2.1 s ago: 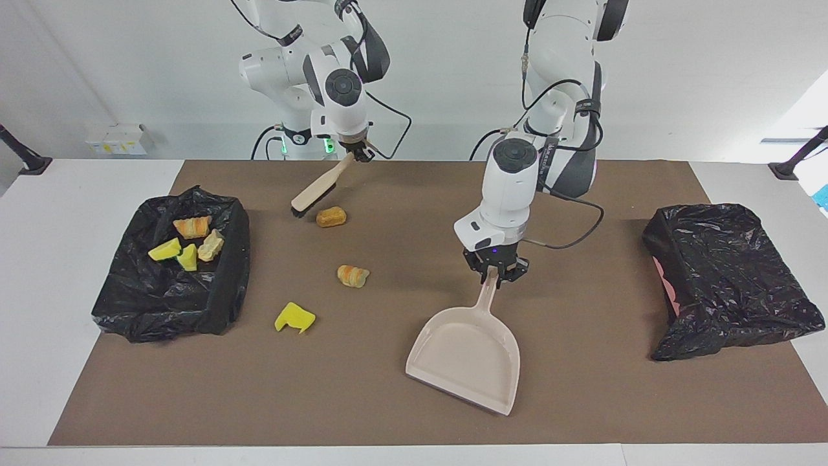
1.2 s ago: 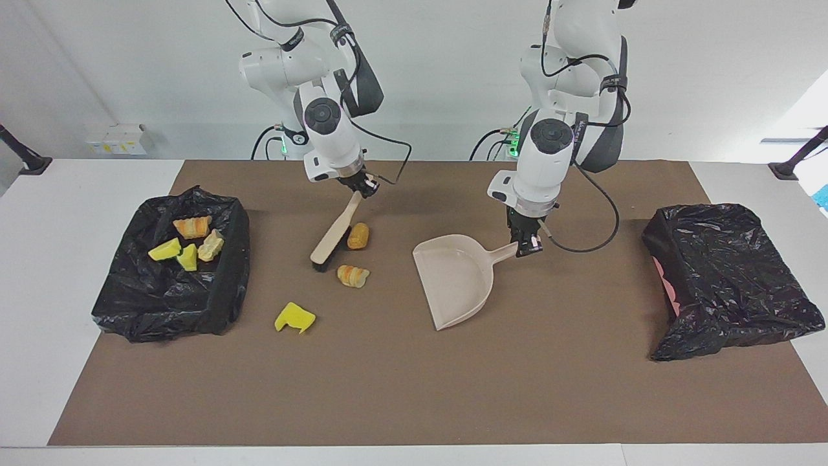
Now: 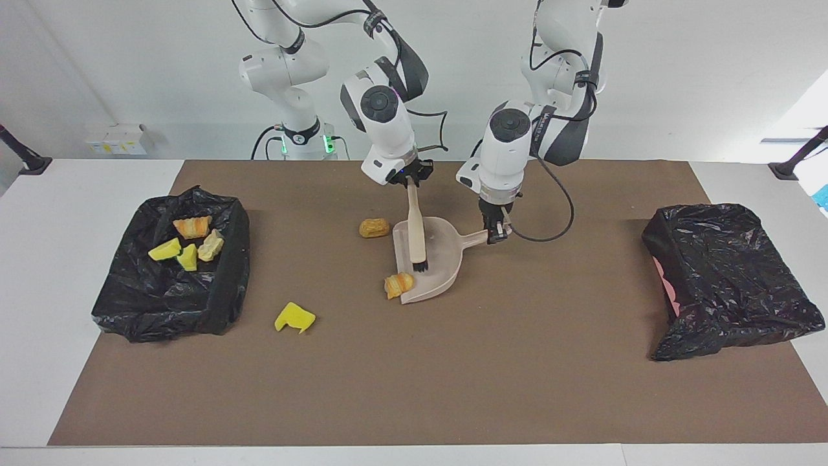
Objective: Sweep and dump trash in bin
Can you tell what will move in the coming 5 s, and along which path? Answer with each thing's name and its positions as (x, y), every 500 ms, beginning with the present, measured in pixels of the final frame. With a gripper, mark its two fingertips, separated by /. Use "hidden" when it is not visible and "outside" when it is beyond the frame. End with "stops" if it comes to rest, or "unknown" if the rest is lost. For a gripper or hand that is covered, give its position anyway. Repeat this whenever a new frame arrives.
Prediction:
wooden hand brush: (415, 228) (383, 216) (344, 210) (365, 214) (395, 219) (382, 236) (306, 282) (270, 307) (320, 300) (377, 275) (388, 254)
beige dustpan: (431, 256) (433, 258) (440, 258) (428, 239) (429, 240) (435, 251) (429, 261) (429, 266) (434, 270) (433, 273) (442, 279)
brown bread roll: (374, 228) (374, 228) (374, 228) (382, 229) (417, 238) (439, 249) (432, 259) (432, 263) (437, 267) (440, 271) (458, 276)
small striped croissant: (399, 285) (399, 285) (399, 285) (386, 272) (386, 271) (393, 280) (388, 290) (384, 293) (387, 290) (402, 284) (430, 281)
yellow sponge piece: (295, 317) (295, 317) (295, 317) (295, 317) (295, 317) (295, 317) (295, 317) (303, 314) (342, 295) (395, 267) (434, 258)
robot's right gripper: (408, 186)/(417, 185) (383, 171)/(392, 171) (361, 168)/(370, 172) (380, 173)/(387, 175) (404, 177)/(413, 177) (380, 189)/(389, 188) (294, 235)/(304, 235) (253, 261)/(264, 260) (302, 254)/(312, 251) (366, 226)/(374, 223) (375, 212)/(385, 208)

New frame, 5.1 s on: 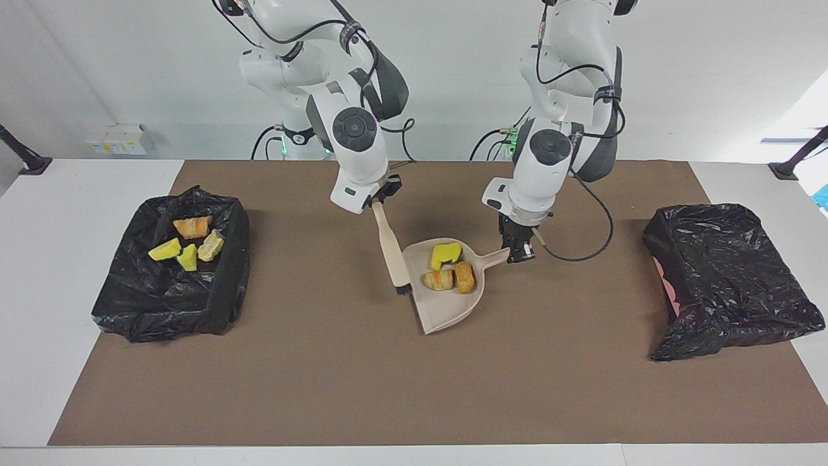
wooden hand brush: (391, 249) (410, 224) (420, 186) (423, 181) stops
beige dustpan: (445, 281) (497, 285) (560, 267) (640, 242) (712, 234) (744, 237) (766, 238) (781, 236) (797, 232) (811, 224) (804, 226)
brown bread roll: (463, 277) (516, 285) (578, 269) (661, 243) (732, 230) (766, 232) (746, 244) (737, 248) (734, 264) (735, 273) (736, 274)
small striped croissant: (437, 280) (488, 282) (549, 265) (630, 241) (699, 233) (727, 238) (713, 247) stops
yellow sponge piece: (445, 255) (499, 259) (561, 241) (642, 217) (706, 208) (734, 214) (736, 217) (749, 216) (758, 218) (750, 242) (742, 251)
robot's left gripper: (503, 251)/(509, 261) (562, 265)/(567, 276) (630, 252)/(636, 264) (719, 224)/(726, 235) (789, 201)/(800, 211) outside outside outside outside outside outside
robot's right gripper: (371, 205)/(381, 202) (401, 180)/(411, 180) (415, 147)/(424, 147) (416, 145)/(424, 145) (417, 150)/(425, 150) (417, 151)/(429, 150) (415, 157)/(445, 157) (374, 187)/(408, 191) (311, 177)/(352, 179) (288, 161)/(333, 165) (244, 148)/(292, 156)

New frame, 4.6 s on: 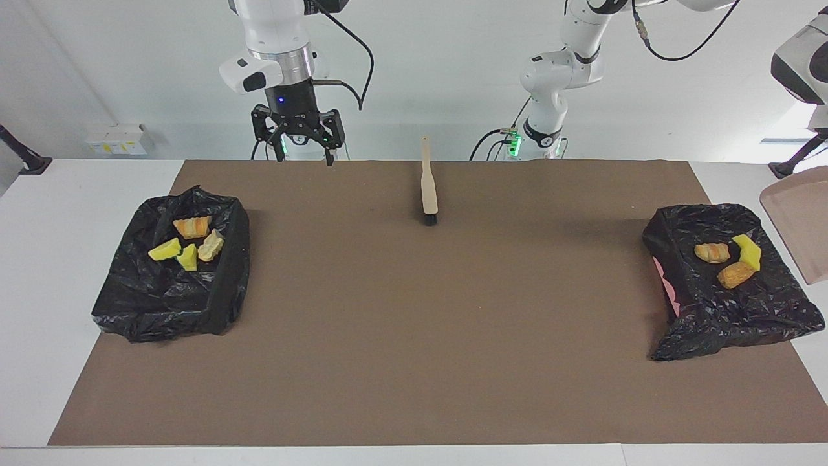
beige dustpan: (815, 221) (793, 229) (723, 245) (620, 256) (532, 270) (481, 293) (459, 314) (444, 316) stops
robot's left gripper: outside outside (815, 191)/(827, 203) (668, 204)/(680, 213) (569, 203)/(582, 209) (484, 226)/(497, 228) (451, 254)/(463, 255) (423, 257)/(435, 256) (434, 255)/(468, 251) (509, 269)/(543, 261) (579, 259)/(617, 258)
robot's right gripper: (283, 159)/(328, 163) (230, 146)/(278, 153) (212, 140)/(259, 149) (196, 139)/(242, 151) (201, 131)/(246, 142) (192, 130)/(236, 142) stops

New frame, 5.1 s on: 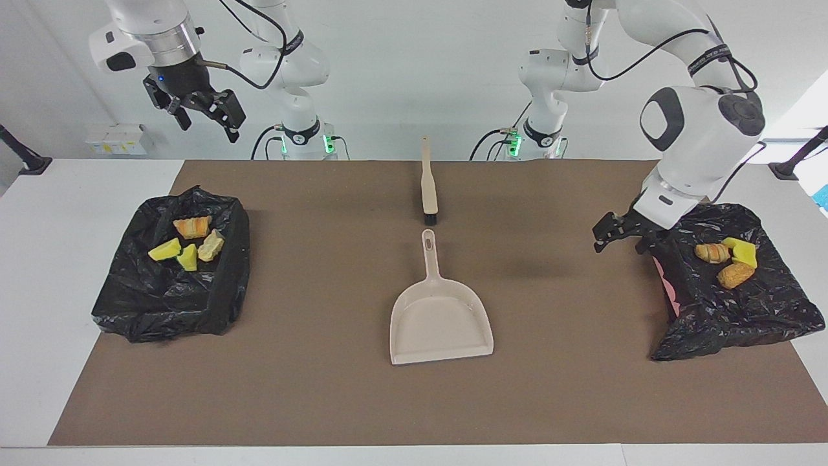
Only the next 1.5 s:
robot's left gripper: (599, 250)/(638, 251) (659, 225)/(697, 226) (676, 212)/(716, 211) (659, 186)/(702, 184)

